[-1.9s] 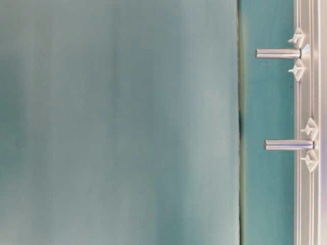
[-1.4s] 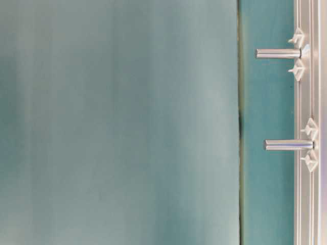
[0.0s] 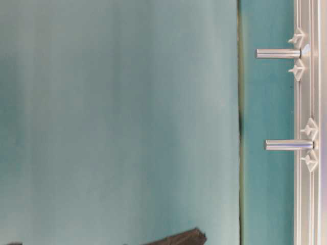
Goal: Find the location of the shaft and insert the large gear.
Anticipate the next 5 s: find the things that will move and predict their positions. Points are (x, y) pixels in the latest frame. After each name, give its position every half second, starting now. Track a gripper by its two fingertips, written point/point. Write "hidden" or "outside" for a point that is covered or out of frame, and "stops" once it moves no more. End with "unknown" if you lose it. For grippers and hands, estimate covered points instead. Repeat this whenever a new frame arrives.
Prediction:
robot's left gripper: (203, 236)/(204, 237) (248, 214)/(250, 215) (286, 195)/(288, 196) (325, 187)/(326, 188) outside outside outside outside outside outside outside

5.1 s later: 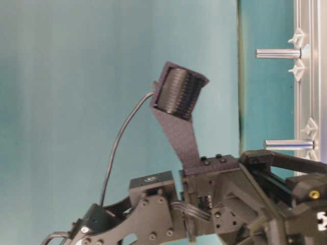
large blue gear: hidden hidden hidden hidden hidden hidden (326, 171) (301, 150) (253, 124) (211, 99) (224, 78)
robot's left gripper: outside outside outside outside outside outside outside (276, 142)/(311, 158) (211, 112)/(229, 122) (186, 92)/(200, 102) (190, 66)/(205, 72)

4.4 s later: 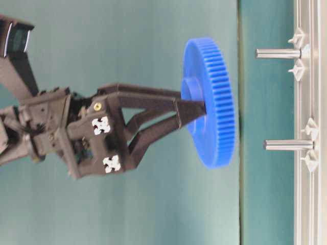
large blue gear: (209, 103) (222, 82) (235, 62) (249, 49) (257, 51) stops
robot's left gripper: (184, 96)/(197, 106) (189, 70)/(203, 77) (206, 55)/(222, 62) (225, 49)/(243, 53) (229, 52)/(248, 55) (228, 55)/(246, 58) (228, 55)/(245, 58) (227, 55)/(245, 59) (227, 56)/(244, 59) (227, 56)/(244, 58) (224, 57)/(245, 58)

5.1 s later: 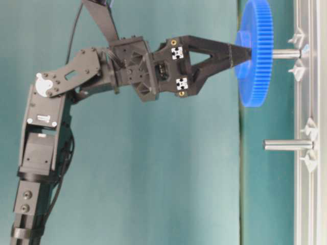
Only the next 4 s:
large blue gear: (255, 52) (257, 52) (270, 52) (283, 52) (290, 52) stops
robot's left gripper: (224, 59)/(245, 59) (226, 57)/(248, 57) (223, 51)/(244, 47) (219, 52)/(239, 46) (200, 51)/(216, 45) (201, 49)/(217, 41) (201, 49)/(217, 41) (201, 50)/(216, 40) (202, 55)/(217, 46)

